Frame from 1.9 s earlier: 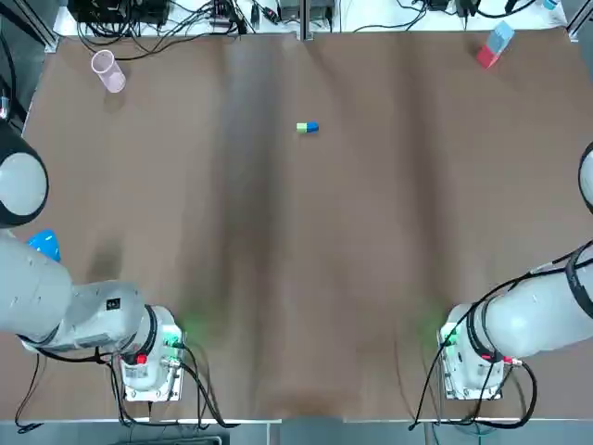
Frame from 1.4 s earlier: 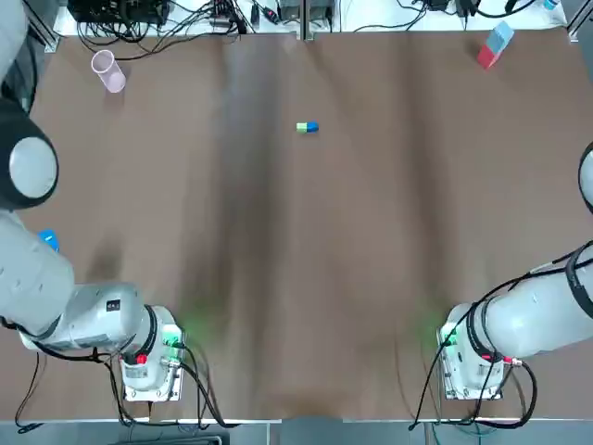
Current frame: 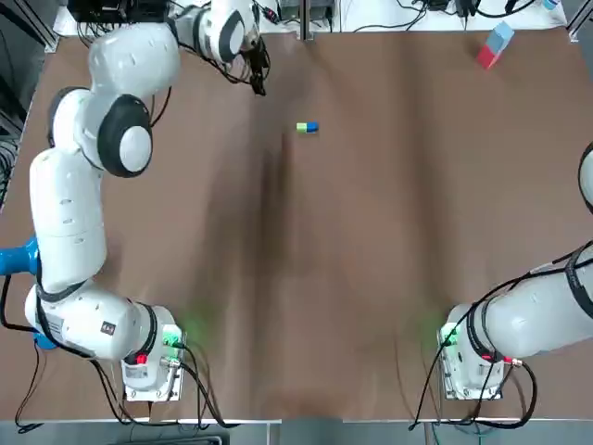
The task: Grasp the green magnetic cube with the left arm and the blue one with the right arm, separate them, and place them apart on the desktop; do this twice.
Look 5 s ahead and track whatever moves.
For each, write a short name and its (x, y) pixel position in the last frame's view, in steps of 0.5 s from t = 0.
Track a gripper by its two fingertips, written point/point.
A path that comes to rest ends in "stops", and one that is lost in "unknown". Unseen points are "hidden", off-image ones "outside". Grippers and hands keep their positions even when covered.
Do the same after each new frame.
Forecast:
left gripper: (263, 95)/(268, 67) (277, 106)/(280, 80) (288, 119)/(291, 95) (294, 133)/(297, 112) (296, 137)/(298, 117) (296, 139)/(299, 119) (297, 139)/(299, 120) (298, 136)/(300, 122) (298, 133)/(299, 124) (298, 132)/(299, 123) (294, 123)/(295, 116)
right gripper: outside outside (405, 53)/(377, 34) (354, 103)/(340, 80) (329, 130)/(324, 105) (318, 139)/(317, 115) (310, 142)/(310, 121) (309, 141)/(309, 121) (309, 133)/(309, 123) stops

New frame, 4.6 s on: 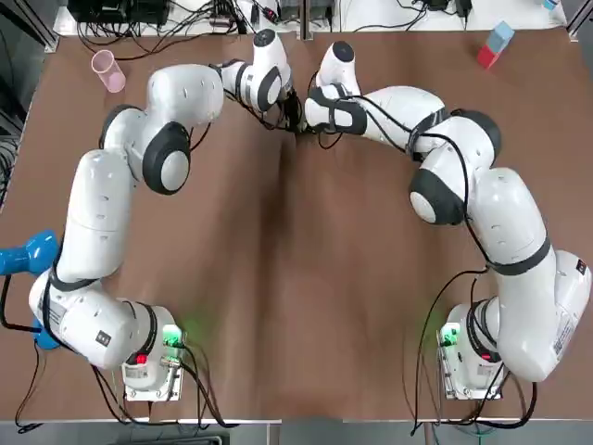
green magnetic cube: hidden hidden hidden hidden hidden (257, 62) (270, 59) (275, 64) hidden hidden hidden
left gripper: (297, 131)/(298, 122) (293, 121)/(295, 114) (256, 119)/(258, 112) (237, 122)/(239, 116) (218, 126)/(220, 120) (247, 80)/(249, 71) (267, 65)/(269, 55) (272, 69)/(274, 57) (274, 87)/(276, 60) (289, 119)/(293, 91) (295, 130)/(300, 106)

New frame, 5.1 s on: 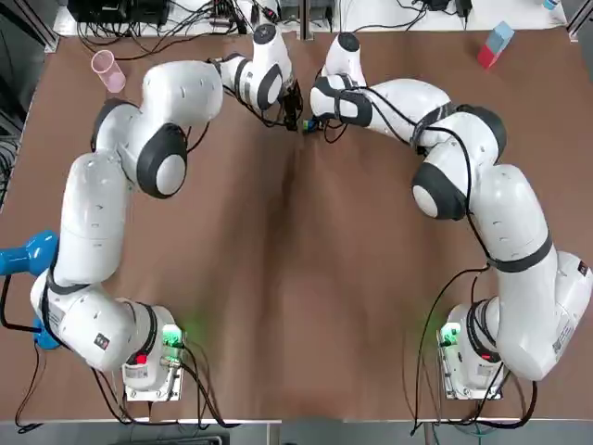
left gripper: (296, 131)/(301, 108) (302, 133)/(305, 111) (304, 133)/(306, 115) (306, 133)/(307, 119) (306, 131)/(307, 121) (306, 130)/(307, 121) (305, 130)/(306, 121) (304, 130)/(305, 121) (303, 130)/(304, 121) (301, 130)/(302, 122) (290, 134)/(291, 126)

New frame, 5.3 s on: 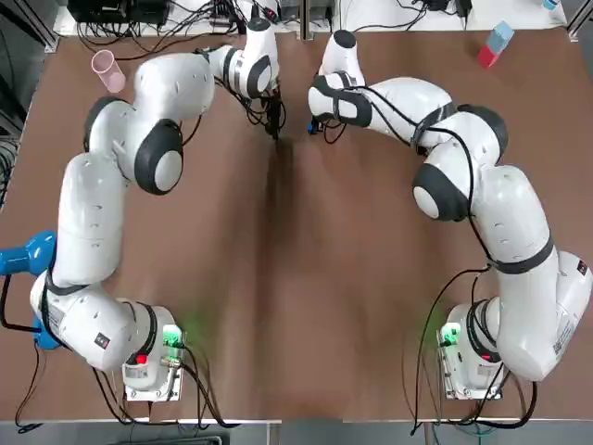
left gripper: (276, 140)/(278, 133) (268, 172)/(270, 166) (267, 222)/(270, 215) (262, 248)/(266, 239) (258, 256)/(263, 244) (262, 186)/(265, 174) (278, 136)/(280, 122) (295, 153)/(298, 136) (300, 149)/(302, 130) (305, 148)/(308, 129) (306, 149)/(309, 130)
right gripper: (313, 133)/(313, 123) (312, 136)/(313, 126) (320, 131)/(318, 109) (342, 120)/(335, 93) (359, 116)/(350, 89) (358, 114)/(351, 86) (357, 114)/(352, 87) (357, 114)/(352, 87) (347, 119)/(343, 92) stops

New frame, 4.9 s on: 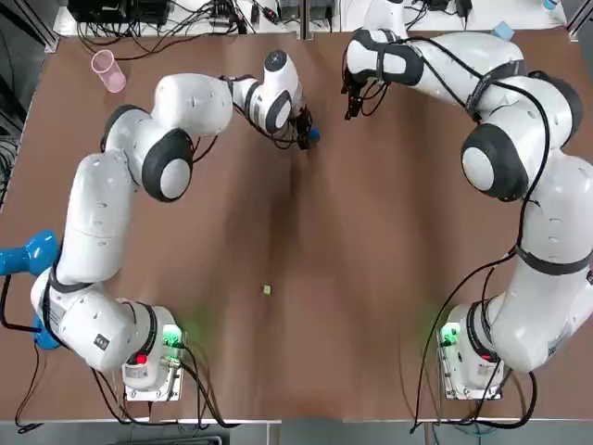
blue magnetic cube: (311, 133) (311, 133) (312, 135) (313, 135) (313, 134) (314, 133) (314, 133) (315, 134) (316, 135) (316, 129) (316, 119)
blue magnetic cube: (317, 133) (317, 133) (317, 134) (318, 134) (318, 133) (319, 133) (319, 133) (319, 133) (320, 134) (321, 128) (321, 118)
left gripper: (306, 149)/(309, 130) (307, 146)/(309, 130) (308, 146)/(311, 129) (309, 147)/(312, 129) (312, 147)/(314, 128) (315, 146)/(315, 126) (314, 146)/(315, 128) (314, 144)/(315, 129) (314, 141)/(315, 130) (314, 134)/(315, 125) (314, 124)/(315, 115)
right gripper: (347, 120)/(343, 93) (345, 121)/(341, 94) (345, 121)/(341, 94) (345, 121)/(341, 95) (345, 121)/(341, 95) (345, 121)/(341, 95) (344, 121)/(340, 95) (344, 121)/(340, 95) (345, 121)/(340, 95) (340, 124)/(336, 97) (331, 129)/(329, 102)

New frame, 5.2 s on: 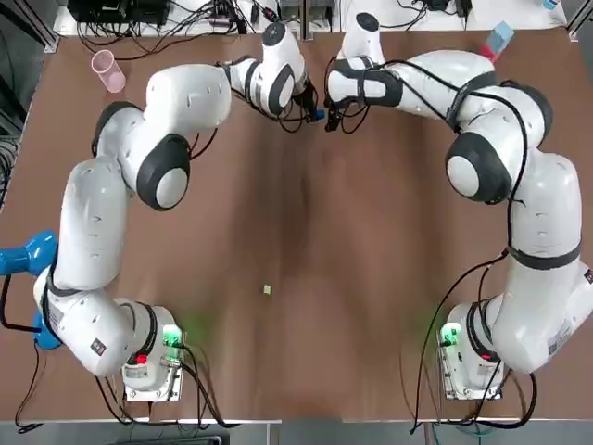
blue magnetic cube: (316, 115) (316, 115) (316, 115) (317, 115) hidden hidden hidden (343, 159) stops
blue magnetic cube: (322, 114) (321, 115) (321, 115) (322, 114) (334, 133) (347, 152) (363, 194) (363, 232) (358, 248) (356, 252) (356, 252)
left gripper: (314, 121)/(315, 111) (313, 121)/(314, 111) (314, 121)/(314, 111) (314, 121)/(315, 111) (320, 131)/(322, 123) (325, 142)/(329, 136) (337, 161)/(342, 154) (338, 161)/(342, 143) (314, 116)/(318, 86) (248, 71)/(252, 40) (176, 41)/(179, 14)
right gripper: (328, 131)/(326, 104) (325, 129)/(323, 104) (323, 126)/(322, 107) (322, 121)/(322, 110) (336, 138)/(333, 128) (349, 155)/(344, 147) (365, 194)/(358, 189) (365, 233)/(358, 228) (356, 242)/(350, 227) (346, 207)/(342, 188) (337, 159)/(335, 142)

